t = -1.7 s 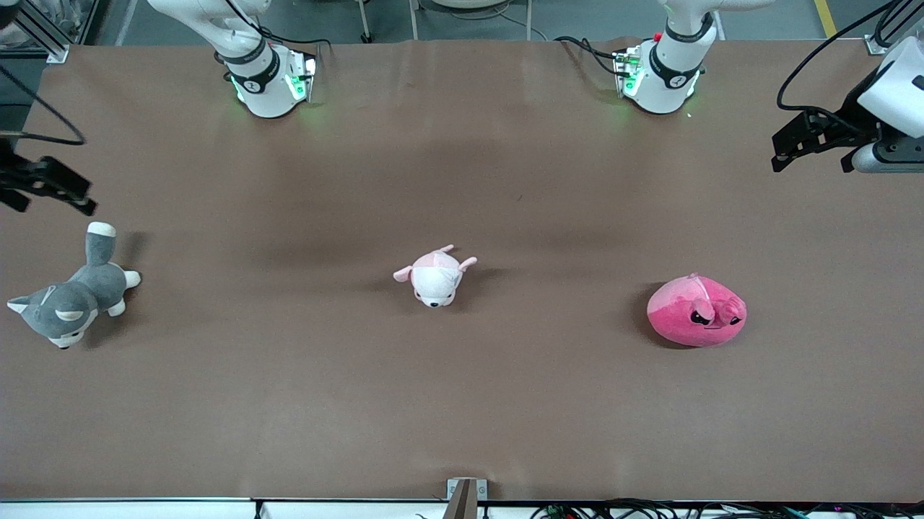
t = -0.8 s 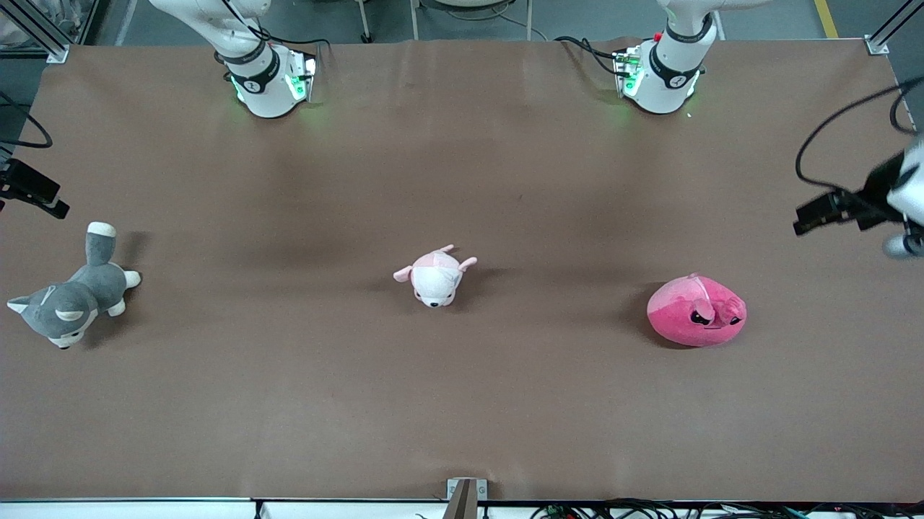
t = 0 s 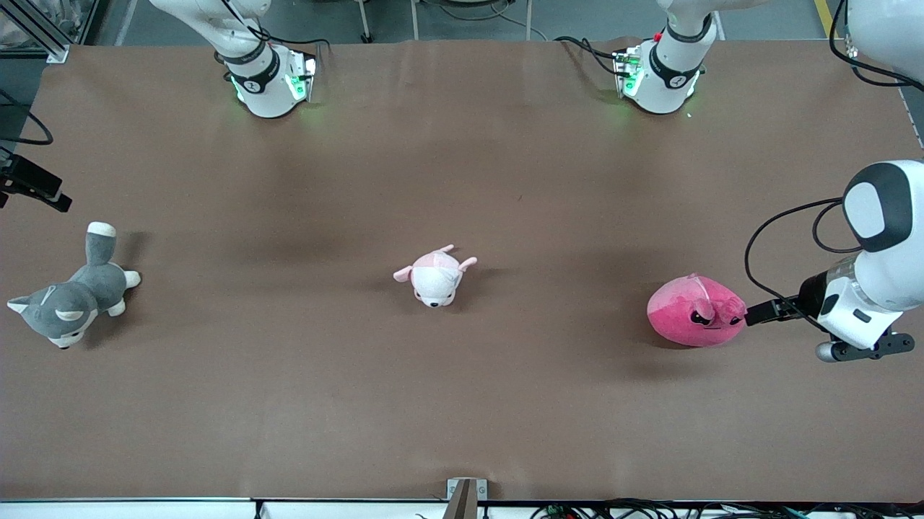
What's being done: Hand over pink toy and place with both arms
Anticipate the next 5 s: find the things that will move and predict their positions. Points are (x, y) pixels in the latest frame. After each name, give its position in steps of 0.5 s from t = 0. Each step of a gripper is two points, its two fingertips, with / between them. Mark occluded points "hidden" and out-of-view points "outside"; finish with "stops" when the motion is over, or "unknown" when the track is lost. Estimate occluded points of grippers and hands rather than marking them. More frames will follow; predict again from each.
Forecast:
round bright pink plush toy: (696, 311) (696, 311) (697, 311) (696, 315) (676, 292) (605, 267) (526, 247) (453, 233) (382, 219) (375, 212) (368, 206)
robot's left gripper: (750, 321)/(794, 314) (731, 316)/(766, 307) (730, 311)/(752, 305) (730, 309)/(733, 309) (713, 285)/(716, 285) (610, 246)/(614, 246) (515, 214)/(518, 214) (410, 193)/(414, 193) (382, 183)/(386, 182) (368, 177)/(372, 176) (361, 172)/(365, 171)
robot's right gripper: (6, 202)/(65, 206) outside/(60, 194) (2, 179)/(63, 183) (14, 175)/(76, 178) (28, 171)/(86, 173) (97, 177)/(137, 171) (174, 181)/(205, 168) (230, 192)/(255, 178) (256, 193)/(282, 177) (294, 197)/(322, 183) (308, 197)/(335, 184)

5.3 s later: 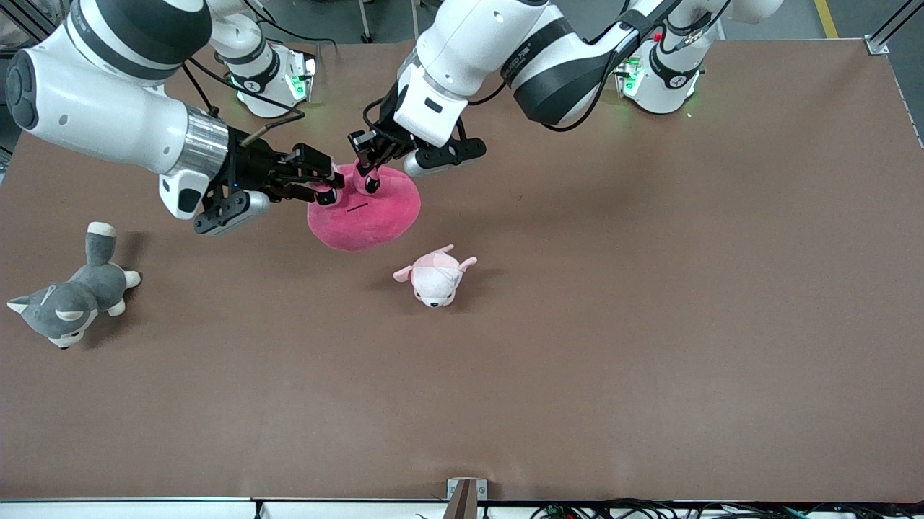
round bright pink plush toy: (364, 208) (370, 206) (310, 233) (274, 255) (257, 278) (252, 293) stops
robot's left gripper: (361, 172)/(364, 171) (360, 172)/(364, 171) (354, 177)/(373, 172) (432, 225)/(478, 209) (602, 265)/(650, 243) (710, 242)/(765, 223) (769, 209)/(832, 196) (763, 181)/(824, 173) (766, 179)/(828, 173) (784, 178)/(848, 176) (784, 172)/(848, 171)
robot's right gripper: (315, 196)/(343, 182) (328, 193)/(341, 187) (299, 206)/(304, 204) (237, 233)/(242, 231) (212, 271)/(215, 270) (221, 287)/(224, 286) (226, 288)/(229, 287) (232, 288)/(236, 287) (180, 308)/(202, 303) (88, 284)/(132, 280) outside/(57, 215)

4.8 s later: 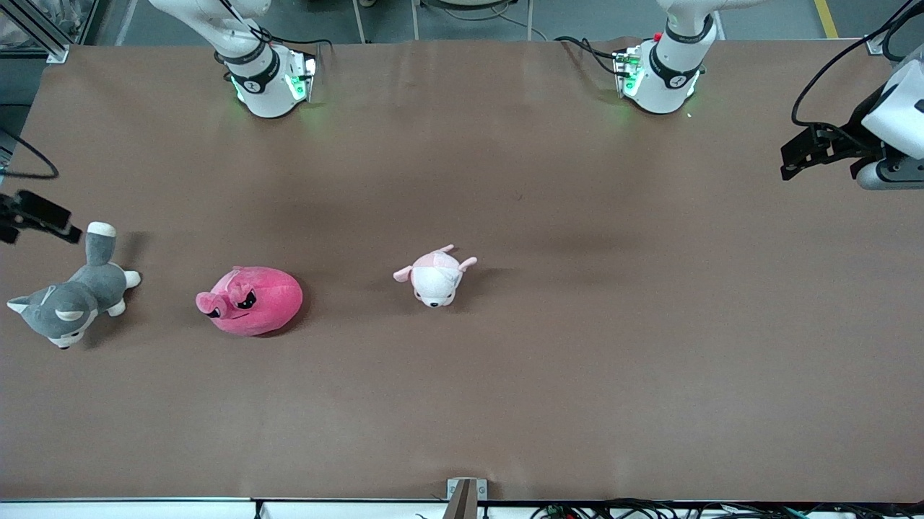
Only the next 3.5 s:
robot's right gripper: (19, 238)/(77, 238) outside/(57, 195) (16, 177)/(76, 178) (15, 170)/(77, 173) stops

